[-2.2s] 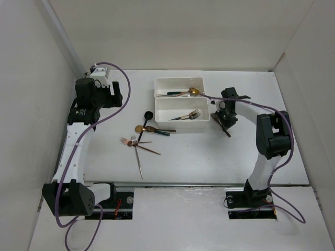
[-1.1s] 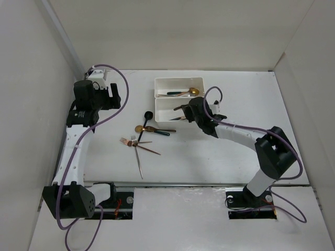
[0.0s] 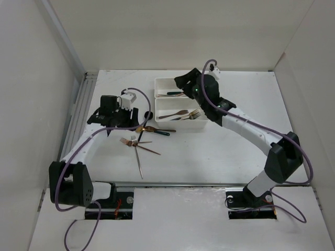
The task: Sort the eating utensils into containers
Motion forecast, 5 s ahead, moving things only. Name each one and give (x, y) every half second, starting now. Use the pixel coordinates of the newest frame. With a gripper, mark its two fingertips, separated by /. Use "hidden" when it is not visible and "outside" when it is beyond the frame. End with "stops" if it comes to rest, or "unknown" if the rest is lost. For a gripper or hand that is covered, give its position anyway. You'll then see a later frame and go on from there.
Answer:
black spoon: (145, 124) (145, 124) (145, 124) hidden hidden (145, 98) (165, 90) (180, 93) stops
gold spoon with dark green handle: (151, 131) (151, 131) (151, 131) (143, 123) (137, 121) (136, 124) (136, 124) (136, 124) (136, 124) (130, 134) (127, 138)
robot's left gripper: (129, 121)/(138, 125) (138, 132)/(147, 137) (136, 130)/(143, 134) (132, 125)/(134, 126) (119, 104)/(120, 105) (123, 91)/(125, 92) (161, 83)/(162, 85) (171, 77)/(173, 90) (139, 74)/(152, 76) (134, 124)/(144, 121) (135, 126)/(145, 122)
robot's right gripper: (177, 78)/(184, 84) (200, 68)/(208, 74) (208, 70)/(216, 76) (217, 69)/(224, 76) (218, 70)/(226, 77) (221, 71)/(229, 77) (235, 67)/(244, 71) (239, 67)/(248, 71) (218, 69)/(228, 72) (212, 76)/(222, 78) (220, 80)/(231, 83)

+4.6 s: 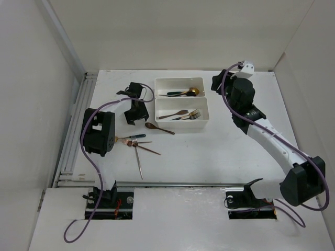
gold spoon with dark green handle: (127, 138) (127, 138) (127, 138) (126, 135) (124, 126) (120, 115) (117, 109) (118, 109) (118, 111) (117, 119) (116, 122)
robot's left gripper: (135, 124)/(145, 120) (133, 125)/(144, 122) (124, 134)/(136, 130) (127, 141)/(139, 136) (125, 130)/(136, 125) (117, 114)/(129, 110) (120, 112)/(132, 106) (123, 97)/(134, 92) (131, 104)/(142, 99) (127, 121)/(139, 119) (113, 118)/(126, 114)
robot's right gripper: (214, 76)/(225, 79) (222, 82)/(233, 85) (219, 92)/(230, 94) (221, 93)/(233, 96) (213, 91)/(225, 93) (210, 90)/(222, 91) (209, 89)/(221, 90) (208, 90)/(220, 90) (209, 89)/(222, 90) (213, 91)/(226, 92) (212, 92)/(225, 93)

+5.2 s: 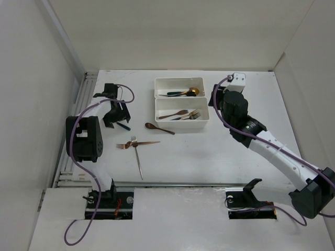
gold spoon with dark green handle: (116, 122) hidden hidden (180, 68) (180, 79) (180, 89) stops
copper fork: (137, 144) (137, 144) (137, 144) (137, 144) (137, 144) (137, 144) (137, 144) (137, 144) (137, 144) (137, 142) (148, 148)
small copper spoon: (138, 143) (138, 143) (138, 143) (138, 143) (138, 143) (138, 143) (138, 143) (138, 143) (138, 142) (138, 141) (149, 145)
robot's left gripper: (114, 127)/(127, 122) (118, 127)/(122, 126) (115, 110)/(118, 110) (157, 60)/(158, 62) (173, 78)/(174, 80) (165, 69)/(175, 80) (79, 77)/(95, 70) (83, 113)/(98, 104) (85, 112)/(98, 102) (86, 111)/(99, 101) (88, 110)/(100, 100)
robot's right gripper: (213, 92)/(226, 92) (217, 91)/(230, 93) (218, 91)/(231, 92) (217, 85)/(229, 86) (225, 81)/(237, 82) (213, 85)/(228, 82) (144, 131)/(148, 120) (142, 151)/(144, 141) (142, 145)/(144, 136) (145, 144)/(146, 142) (156, 150)/(156, 150)

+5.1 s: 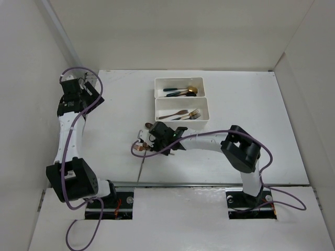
copper fork: (153, 151) (155, 152) (155, 152) (155, 152) (154, 152) (154, 151) (154, 150) (152, 121) (176, 103) (177, 110) (179, 113)
robot's left gripper: (89, 109)/(101, 100) (92, 107)/(104, 98) (93, 105)/(104, 96) (90, 106)/(102, 96) (89, 107)/(100, 97) (89, 107)/(100, 97) (89, 108)/(100, 98) (88, 107)/(99, 97) (97, 105)/(110, 100) (125, 111)/(137, 115) (142, 132)/(152, 143)
robot's right gripper: (160, 152)/(160, 151) (161, 156)/(163, 149) (152, 156)/(154, 148) (152, 155)/(154, 148) (153, 152)/(155, 149) (155, 151)/(157, 147) (153, 149)/(153, 149) (150, 125)/(150, 125) (177, 99)/(177, 99) (179, 109)/(179, 109) (178, 103)/(182, 114)

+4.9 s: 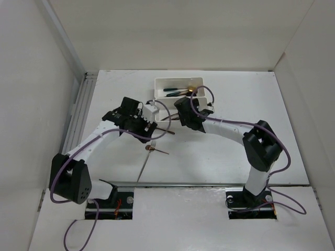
silver fork: (146, 161) (146, 161) (137, 147) hidden hidden (179, 112) stops
small copper spoon: (156, 150) (156, 150) (149, 140) (143, 132) (142, 134) (141, 136) stops
robot's left gripper: (140, 130)/(150, 139) (143, 154)/(149, 166) (143, 153)/(144, 155) (127, 126)/(128, 127) (127, 112)/(127, 113) (152, 100)/(153, 101) (183, 98)/(184, 99) (179, 93)/(184, 106) (129, 105)/(143, 103) (133, 135)/(146, 132) (135, 138)/(141, 136)
robot's right gripper: (179, 105)/(182, 115) (186, 93)/(190, 104) (192, 88)/(197, 100) (193, 86)/(199, 97) (198, 79)/(205, 89) (211, 77)/(218, 87) (235, 65)/(245, 74) (233, 68)/(243, 76) (215, 75)/(227, 82) (213, 81)/(226, 87) (214, 86)/(227, 91)

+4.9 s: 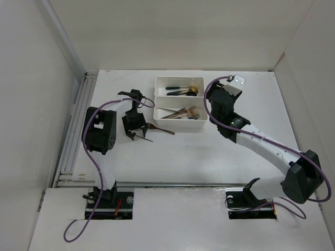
brown wooden spoon: (159, 128) (159, 128) (159, 128) (159, 128) (159, 128) (159, 128) (159, 128) (159, 128) (158, 129) (149, 135) (142, 117)
small copper spoon: (140, 137) (131, 135) hidden hidden hidden (180, 90) stops
robot's left gripper: (134, 139)/(144, 136) (130, 133)/(131, 133) (142, 71)/(143, 71) (182, 78)/(183, 79) (176, 74)/(186, 86) (132, 65)/(151, 65) (87, 104)/(108, 98) (85, 106)/(105, 99) (86, 107)/(106, 100) (90, 116)/(109, 109) (92, 119)/(111, 112)
robot's right gripper: (214, 86)/(227, 91) (216, 86)/(229, 91) (214, 80)/(227, 84) (228, 74)/(241, 79) (231, 75)/(246, 80) (189, 104)/(204, 95) (168, 144)/(175, 134) (162, 138)/(172, 130) (161, 137)/(171, 130) (156, 139)/(156, 139) (145, 135)/(145, 135)

